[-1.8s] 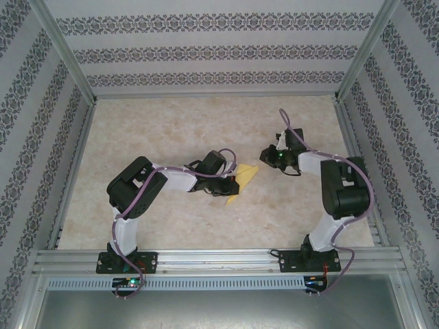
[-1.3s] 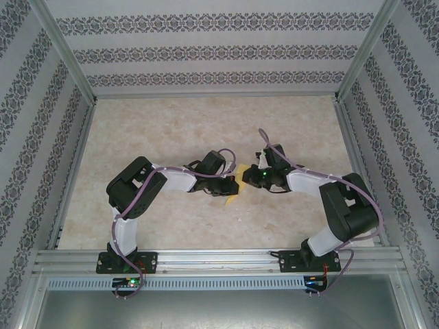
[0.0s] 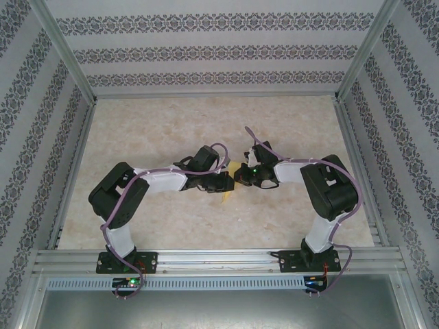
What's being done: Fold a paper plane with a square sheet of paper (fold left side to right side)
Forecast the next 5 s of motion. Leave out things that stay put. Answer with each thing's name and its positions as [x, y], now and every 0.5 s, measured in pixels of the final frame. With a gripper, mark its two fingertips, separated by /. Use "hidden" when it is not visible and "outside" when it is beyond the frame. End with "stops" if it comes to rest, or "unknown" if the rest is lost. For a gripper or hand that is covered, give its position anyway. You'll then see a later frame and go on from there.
robot's left gripper: [233, 188]/[234, 188] [232, 192]/[233, 192] [229, 196]/[231, 196] [223, 182]/[227, 181] [223, 191]/[228, 190] [227, 191]/[231, 189] [230, 190]/[233, 189] [232, 190]/[234, 189] [234, 190]/[235, 190] [226, 188]/[230, 187] [232, 192]/[233, 191]

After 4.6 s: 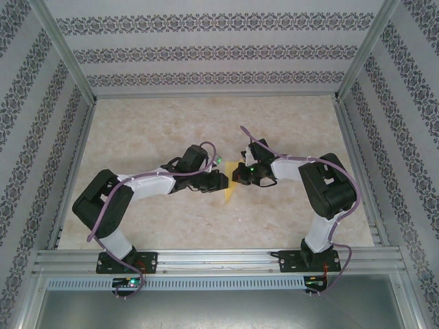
robot's left gripper: [226, 187]/[229, 186] [234, 192]/[236, 192] [235, 196]/[236, 195] [232, 197]/[234, 196] [231, 198]/[232, 198] [229, 199]/[231, 198] [229, 199]/[231, 198] [233, 194]/[235, 194] [233, 198]/[235, 197] [229, 199]/[231, 199] [227, 200]/[229, 200]

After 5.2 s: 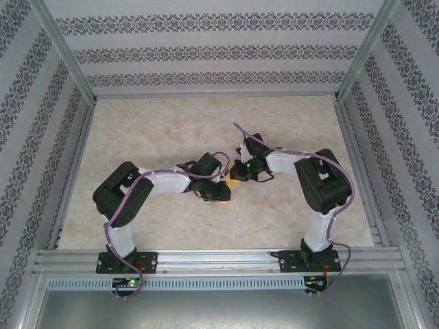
robot's left gripper: [227, 199]/[229, 199] [219, 192]/[227, 193] [221, 195]/[230, 197] [222, 196]/[229, 198] [221, 196]/[227, 197] [221, 196]/[226, 197] [221, 196]/[225, 197] [221, 196]/[224, 196] [224, 196]/[224, 196] [232, 203]/[232, 203] [231, 201]/[231, 201]

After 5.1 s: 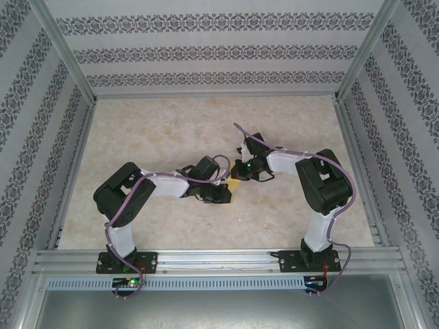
yellow folded paper: [233, 179] [233, 179] [233, 179] [233, 179] [233, 179] [233, 179] [235, 179] [237, 179] [239, 178] [228, 170] [220, 173]
robot's left gripper: [231, 201]/[231, 201] [230, 202]/[230, 202] [222, 207]/[223, 207] [232, 200]/[232, 199] [235, 196]/[235, 196] [228, 199]/[228, 199] [213, 195]/[217, 195] [190, 171]/[202, 173] [186, 170]/[199, 172] [174, 161]/[191, 163] [162, 161]/[180, 162]
robot's right gripper: [234, 178]/[234, 178] [234, 178]/[234, 178] [234, 178]/[234, 178] [234, 178]/[234, 178] [234, 178]/[234, 178] [234, 178]/[234, 178] [237, 176]/[240, 177] [238, 172]/[251, 171] [242, 179]/[248, 178] [240, 166]/[240, 166] [225, 177]/[225, 177]

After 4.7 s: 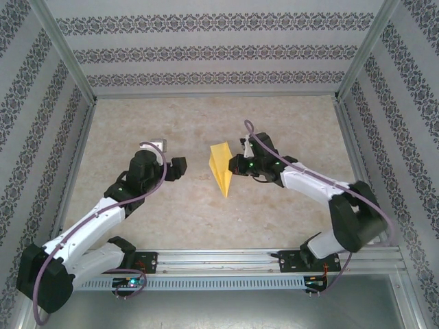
yellow folded paper: [222, 166] [218, 178] [223, 178] [224, 178] [224, 178] [223, 178] [223, 174] [224, 152] [227, 148] stops
robot's left gripper: [164, 158]/[183, 159] [163, 162]/[181, 163] [165, 165]/[183, 166] [164, 164]/[183, 164] [160, 162]/[179, 162] [159, 162]/[178, 162] [159, 163]/[178, 162] [155, 164]/[175, 164] [153, 167]/[174, 167] stops
robot's right gripper: [229, 166]/[229, 166] [226, 177]/[226, 177] [229, 180]/[232, 180] [228, 171]/[238, 172] [219, 185]/[229, 185] [219, 186]/[226, 186] [222, 188]/[225, 188] [222, 162]/[222, 162] [228, 155]/[228, 155] [227, 156]/[228, 156] [224, 157]/[232, 157]

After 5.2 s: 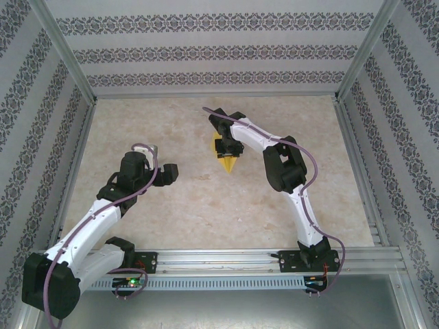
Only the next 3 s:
robot's left gripper: [154, 167]/[174, 167] [152, 163]/[173, 162] [144, 159]/[167, 157] [116, 163]/[140, 156] [119, 164]/[143, 161] [132, 158]/[154, 159] [132, 154]/[154, 155]
robot's right gripper: [224, 157]/[232, 157] [225, 154]/[234, 154] [228, 152]/[241, 152] [280, 151]/[305, 155] [284, 156]/[308, 156] [284, 150]/[308, 150] [284, 149]/[308, 150]

